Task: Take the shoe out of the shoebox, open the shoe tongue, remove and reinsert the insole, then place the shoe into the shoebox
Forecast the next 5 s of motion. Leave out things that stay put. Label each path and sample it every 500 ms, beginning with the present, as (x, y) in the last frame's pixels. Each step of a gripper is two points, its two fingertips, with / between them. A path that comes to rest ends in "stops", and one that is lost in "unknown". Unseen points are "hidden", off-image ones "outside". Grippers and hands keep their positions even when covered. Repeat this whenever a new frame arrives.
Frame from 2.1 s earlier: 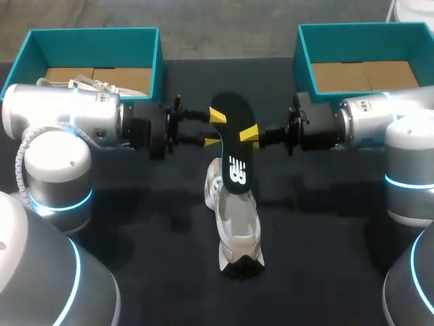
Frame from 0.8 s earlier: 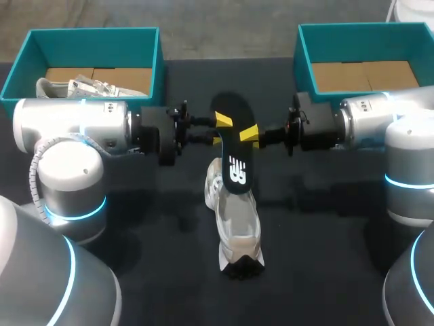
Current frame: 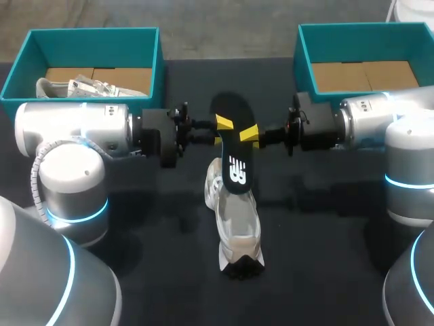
black insole with white logo: (235, 141) (235, 140) (233, 141) (222, 149) (206, 163) (198, 180) (203, 198) (201, 205) (205, 212) (210, 219) (213, 224)
robot's left gripper: (232, 126)/(231, 134) (232, 129)/(231, 131) (230, 129)/(230, 131) (221, 135)/(220, 137) (204, 151)/(204, 153) (194, 160)/(193, 162) (203, 184)/(202, 186) (199, 198)/(199, 201) (203, 202)/(203, 205) (211, 218)/(211, 221) (213, 219)/(212, 222)
robot's right gripper: (240, 138)/(240, 139) (240, 138)/(240, 139) (241, 133)/(242, 143) (254, 130)/(261, 152) (272, 131)/(282, 144) (275, 130)/(286, 143) (292, 159)/(304, 159) (306, 178)/(320, 170) (307, 192)/(321, 181) (302, 226)/(315, 208) (289, 235)/(306, 215)

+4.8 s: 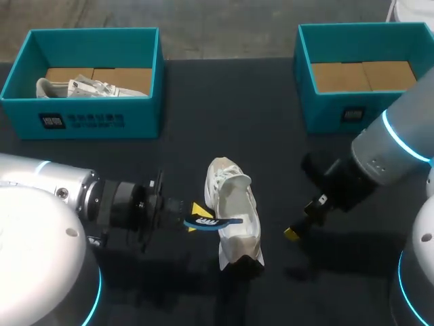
black insole with white logo: (212, 223) (215, 225) (212, 235) (212, 243) (218, 242) (223, 240) (226, 239) (223, 239) (219, 237) (221, 233) (227, 231)
robot's left gripper: (212, 220)/(211, 223) (213, 224)/(212, 227) (212, 238)/(211, 241) (211, 241)/(211, 244) (217, 238)/(217, 241) (222, 237)/(222, 240) (224, 235)/(224, 238) (222, 237)/(222, 240) (217, 234)/(217, 237) (217, 229)/(217, 232) (225, 228)/(225, 231)
robot's right gripper: (289, 236)/(306, 215) (292, 242)/(304, 215) (284, 253)/(290, 220) (279, 258)/(283, 225) stops

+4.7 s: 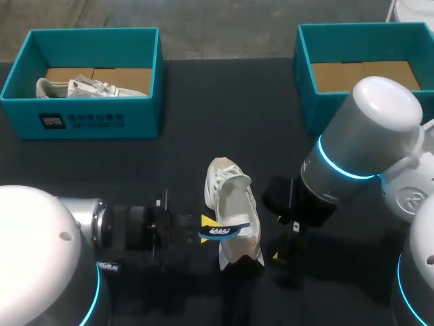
black insole with white logo: (223, 231) (229, 231) (235, 231) (241, 231) (242, 231) (244, 231) (244, 231) (243, 231) (242, 230) stops
robot's left gripper: (221, 228)/(221, 231) (228, 229)/(228, 231) (234, 230)/(234, 233) (238, 228)/(238, 231) (239, 228)/(239, 231) (241, 230)/(241, 232) (241, 227)/(241, 230) (239, 227)/(239, 230) (239, 227)/(239, 230) (237, 227)/(237, 230) (235, 228)/(235, 230)

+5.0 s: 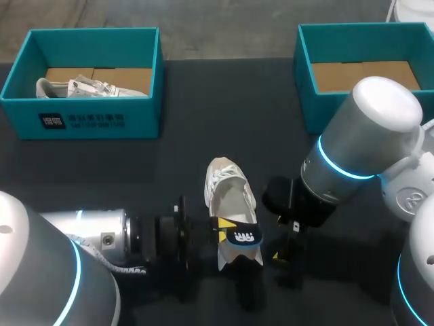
black insole with white logo: (239, 230) (239, 227) (238, 225) (238, 222) (237, 220) (238, 221) (241, 222) (240, 225) (239, 225) (239, 222) (238, 221)
robot's left gripper: (235, 228)/(235, 230) (234, 226)/(234, 228) (233, 224)/(233, 226) (234, 220)/(234, 223) (231, 219)/(231, 221) (231, 222)/(231, 224) (235, 222)/(235, 224) (234, 220)/(233, 228) (236, 218)/(235, 229) (243, 217)/(242, 227) (250, 216)/(249, 224)

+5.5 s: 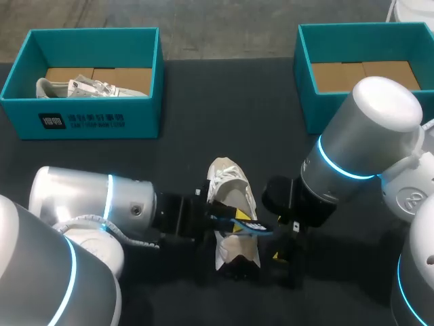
black insole with white logo: (237, 221) (233, 218) (234, 217) (233, 213) (232, 211) (232, 212) (233, 214) (233, 214) (232, 212) (229, 210) (228, 211)
robot's left gripper: (248, 221)/(248, 223) (240, 223)/(240, 225) (242, 220)/(241, 223) (239, 218)/(239, 220) (239, 216)/(238, 218) (240, 214)/(238, 224) (238, 217)/(236, 227) (239, 221)/(238, 229) (235, 223)/(235, 226) (231, 217)/(230, 219) (232, 224)/(231, 226)

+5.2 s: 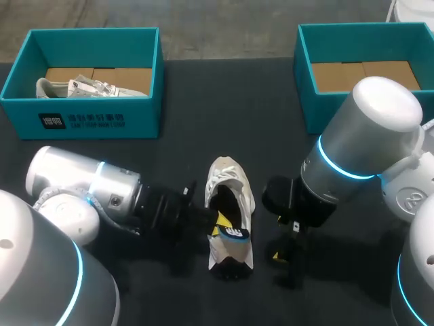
robot's left gripper: (230, 227)/(230, 229) (231, 225)/(230, 226) (233, 220)/(229, 232) (236, 220)/(233, 231) (241, 225)/(239, 231) (235, 229)/(234, 231) (231, 225)/(230, 227) (235, 224)/(234, 229) (234, 221)/(232, 231) (236, 229)/(235, 231) (230, 225)/(229, 227)

